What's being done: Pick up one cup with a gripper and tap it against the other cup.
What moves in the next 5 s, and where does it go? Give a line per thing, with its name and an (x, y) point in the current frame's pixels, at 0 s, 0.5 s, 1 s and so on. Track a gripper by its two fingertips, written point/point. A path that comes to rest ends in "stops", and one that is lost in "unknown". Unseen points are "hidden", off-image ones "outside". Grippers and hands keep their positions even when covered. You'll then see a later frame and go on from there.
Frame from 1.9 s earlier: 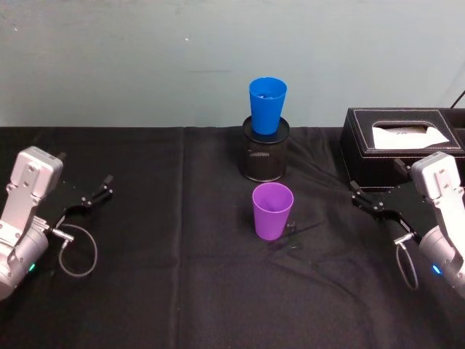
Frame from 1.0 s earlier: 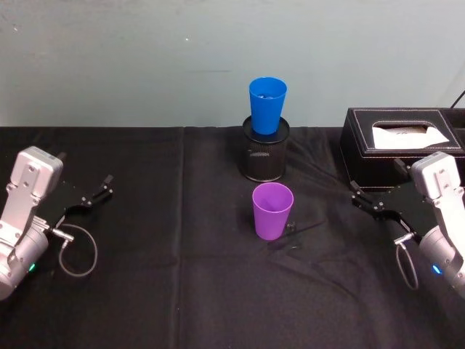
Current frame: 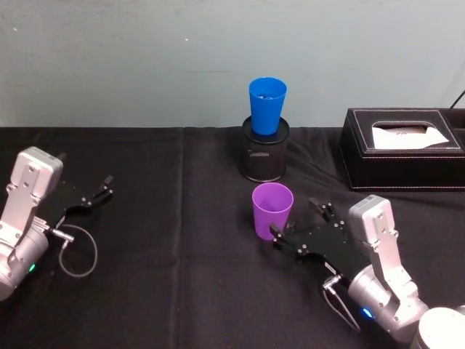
purple plastic cup: (272, 209) (269, 207) (267, 206) (270, 196) (276, 181) (283, 177) stops
right gripper: (272, 227)/(312, 201) (258, 216)/(297, 192) (248, 209)/(284, 187) (248, 196)/(283, 176) (256, 178)/(288, 160) (262, 173)/(294, 155) stops

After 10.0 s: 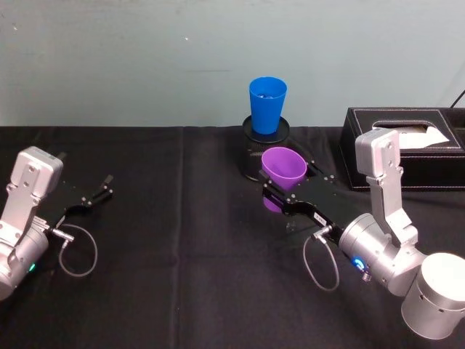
purple plastic cup: (283, 177) (283, 177) (276, 158) (270, 139) (278, 129) stops
right gripper: (262, 173)/(294, 155) (262, 173)/(294, 155) (256, 152)/(288, 136) (251, 132)/(283, 118) (259, 122)/(291, 110) stops

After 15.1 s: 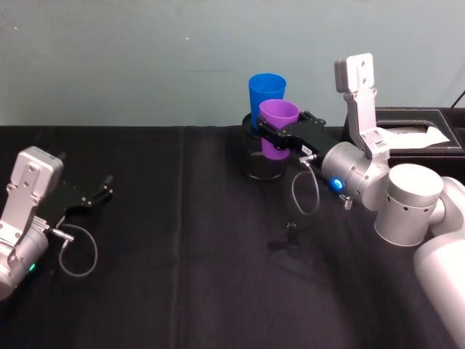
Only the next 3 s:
purple plastic cup: (278, 128) (276, 136) (275, 143) (277, 182) (271, 204) stops
right gripper: (259, 119)/(291, 108) (258, 127)/(290, 115) (256, 135)/(288, 121) (257, 176)/(289, 161) (250, 190)/(285, 174) (280, 161)/(324, 148) (312, 159)/(358, 150)

